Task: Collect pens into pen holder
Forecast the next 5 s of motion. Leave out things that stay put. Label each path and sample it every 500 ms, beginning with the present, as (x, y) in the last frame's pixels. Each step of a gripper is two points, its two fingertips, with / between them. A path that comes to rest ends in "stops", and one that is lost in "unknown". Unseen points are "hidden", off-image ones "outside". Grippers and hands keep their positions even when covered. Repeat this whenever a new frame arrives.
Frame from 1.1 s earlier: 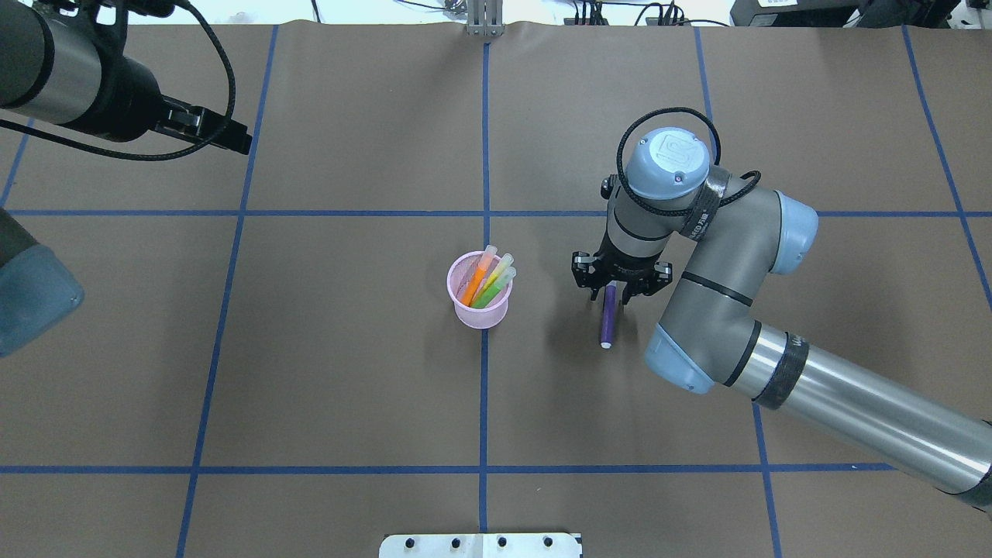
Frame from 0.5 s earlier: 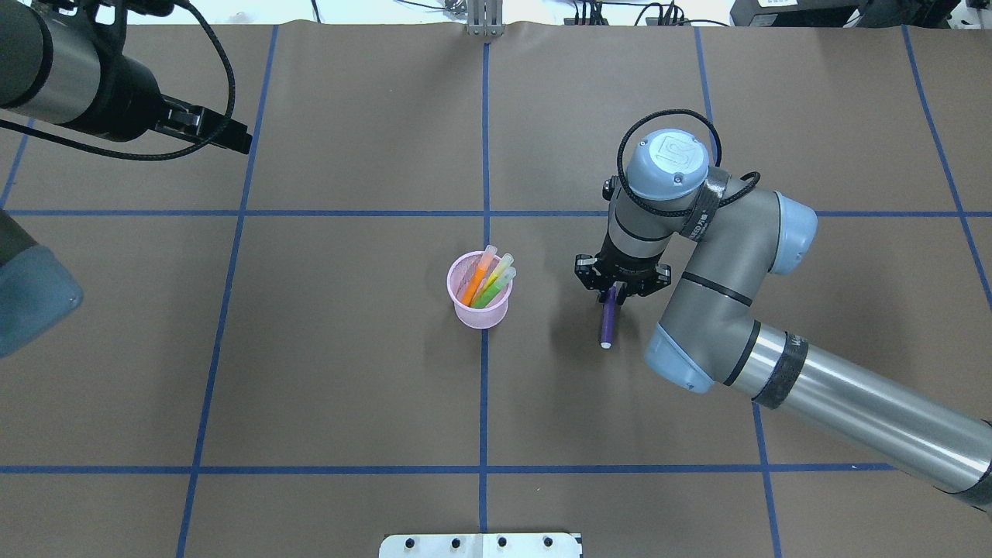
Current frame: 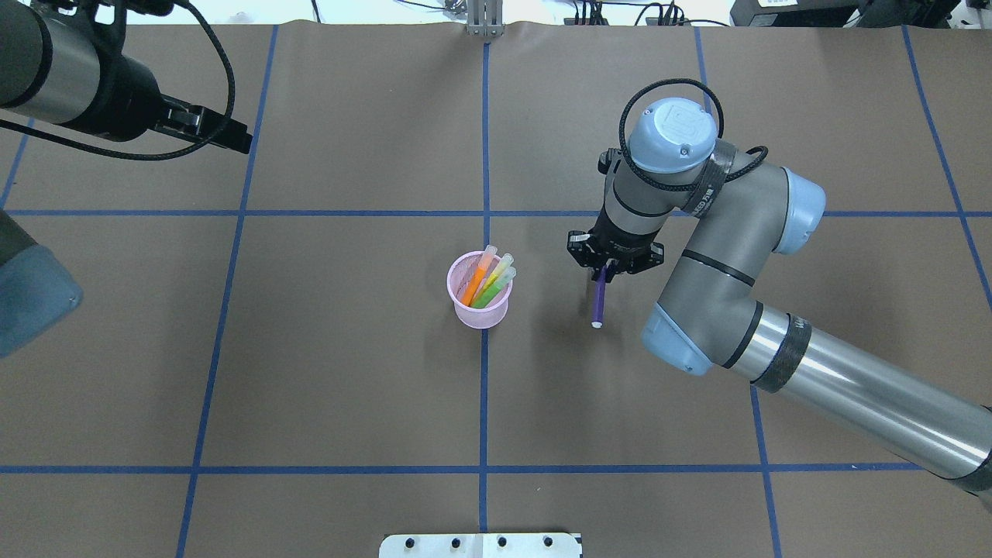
purple pen: (600, 295) (563, 265) (530, 239) hidden (501, 261) (498, 265) hidden (490, 287) stops
robot's left gripper: (180, 126)/(247, 145) (180, 126)/(247, 145) (180, 128)/(247, 146) (171, 135)/(238, 153) (168, 137)/(236, 155) (168, 138)/(235, 155) (162, 141)/(229, 157) (89, 150)/(160, 164) (9, 163)/(78, 179) outside outside
robot's right gripper: (595, 276)/(605, 277) (578, 219)/(589, 221) (534, 206)/(545, 211) (505, 220)/(517, 224) (496, 232)/(507, 236) (492, 233)/(505, 237) (479, 227)/(536, 239) (576, 195)/(642, 202) (731, 165)/(798, 167) (922, 148)/(990, 146) outside

